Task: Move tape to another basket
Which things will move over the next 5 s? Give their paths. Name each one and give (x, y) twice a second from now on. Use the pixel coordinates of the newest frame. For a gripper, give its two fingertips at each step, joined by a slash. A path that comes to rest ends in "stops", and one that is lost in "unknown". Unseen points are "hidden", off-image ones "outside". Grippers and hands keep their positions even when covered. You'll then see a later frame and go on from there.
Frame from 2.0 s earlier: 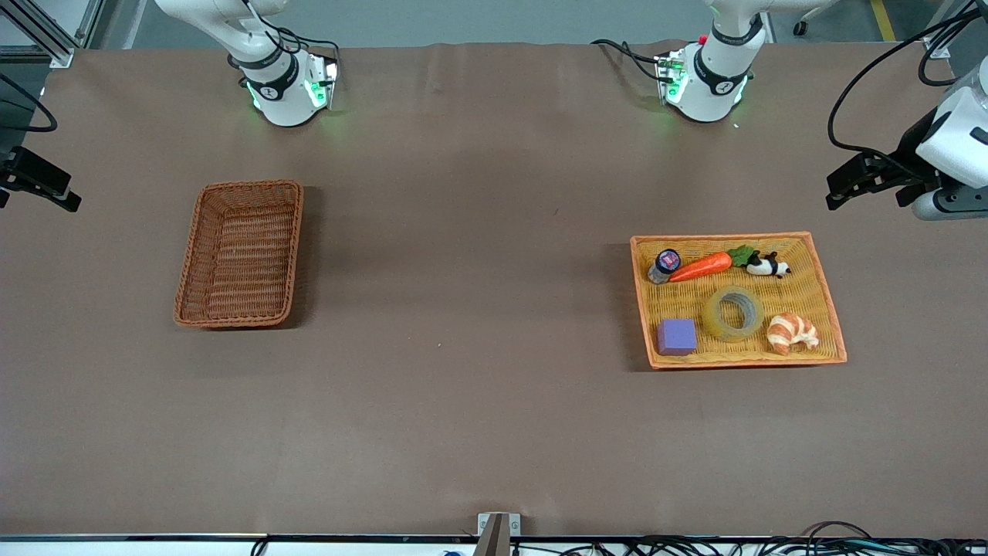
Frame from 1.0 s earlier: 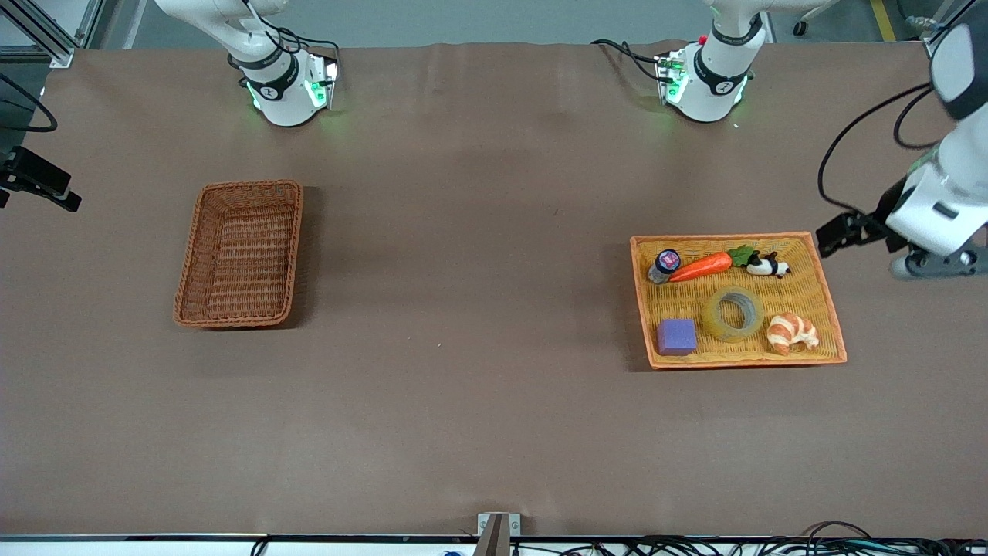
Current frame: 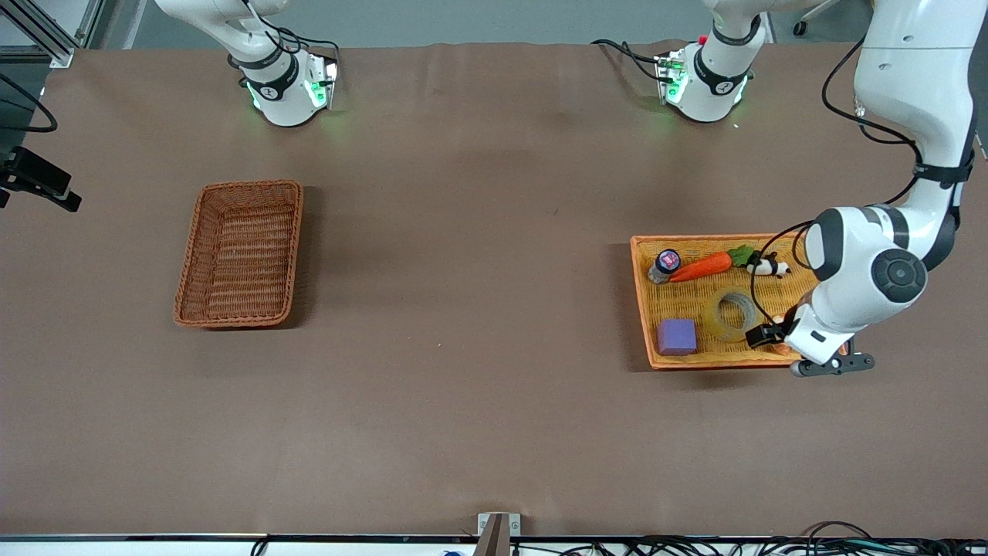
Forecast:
yellow tape roll: (732, 314) (732, 314) (732, 314) (732, 314) (728, 316) (716, 324) (592, 316) (489, 310) (478, 307) (467, 304) (463, 303)
robot's left gripper: (752, 345)/(794, 340) (739, 328)/(780, 323) (739, 319)/(780, 315) (735, 313)/(769, 310) (750, 321)/(760, 320) (736, 323)/(747, 323) (613, 314)/(623, 313) (504, 305)/(513, 304) (469, 296)/(486, 294) (543, 338)/(589, 325) (762, 331)/(821, 313)
robot's right gripper: (8, 202)/(75, 205) (8, 202)/(75, 205) (8, 202)/(75, 205) (7, 202)/(75, 205) (7, 201)/(75, 205) (7, 201)/(75, 205) (7, 201)/(74, 205) (7, 202)/(74, 206) (14, 203)/(79, 206) (15, 204)/(80, 206) (149, 231)/(211, 222)

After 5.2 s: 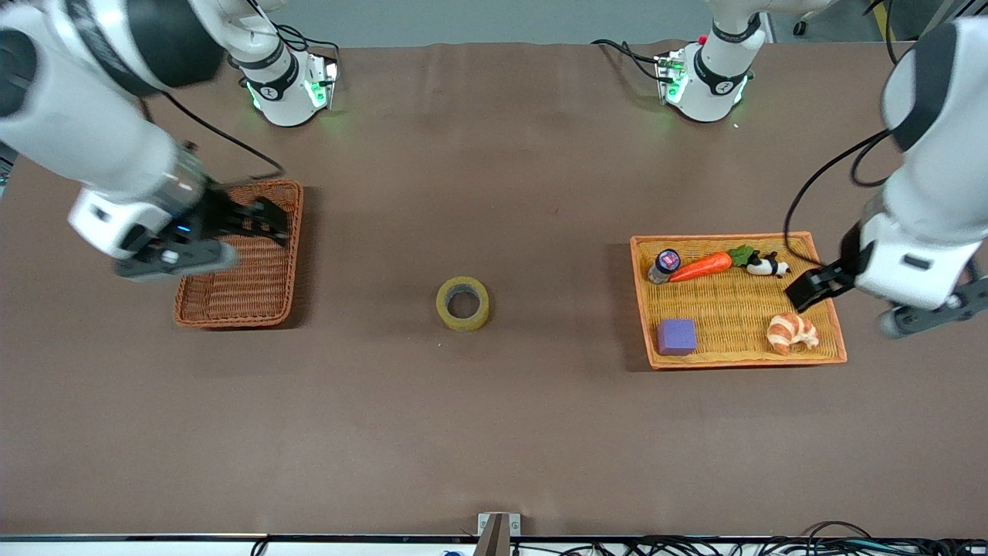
yellow tape roll: (463, 303) (463, 303) (463, 303) (463, 303) (463, 303) (465, 302) (461, 302) (423, 299) (352, 279) (280, 260) (238, 247)
robot's left gripper: (799, 306)/(859, 285) (848, 271)/(911, 255) (858, 268)/(922, 253) (877, 229)/(944, 216) (871, 222)/(935, 211) (868, 221)/(933, 209) (852, 220)/(918, 210) stops
robot's right gripper: (225, 252)/(283, 242) (373, 287)/(421, 281) (419, 307)/(461, 300) (418, 312)/(459, 306) (420, 314)/(459, 306) (435, 309)/(458, 304) (442, 308)/(451, 307) (373, 300)/(384, 300) (196, 288)/(208, 286) (176, 264)/(186, 262) (216, 255)/(225, 253)

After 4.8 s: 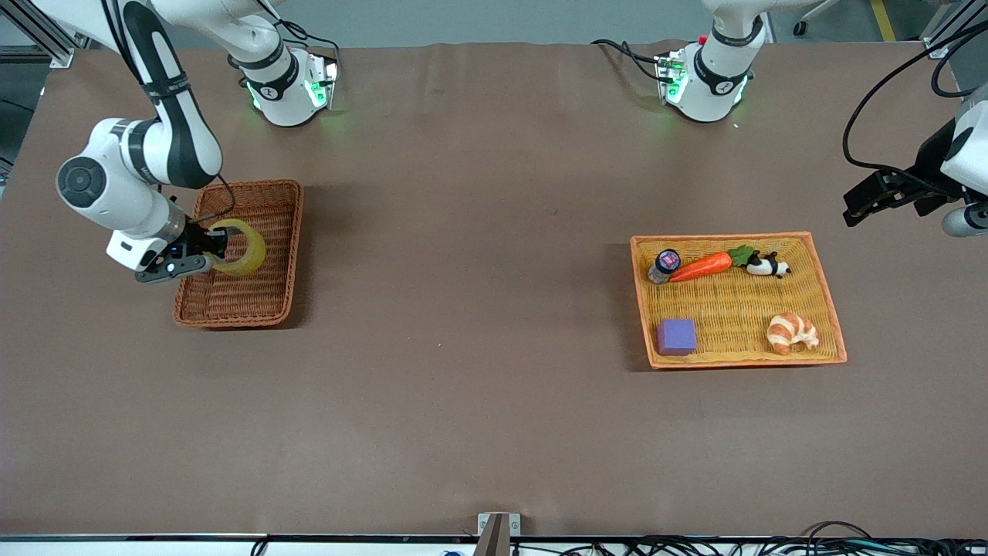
robot's right gripper: (209, 256)/(219, 254) (217, 257)/(226, 254) (219, 257)/(229, 254) (194, 269)/(232, 258) (114, 275)/(168, 269) outside/(54, 237) outside/(46, 205) outside/(59, 206) stops

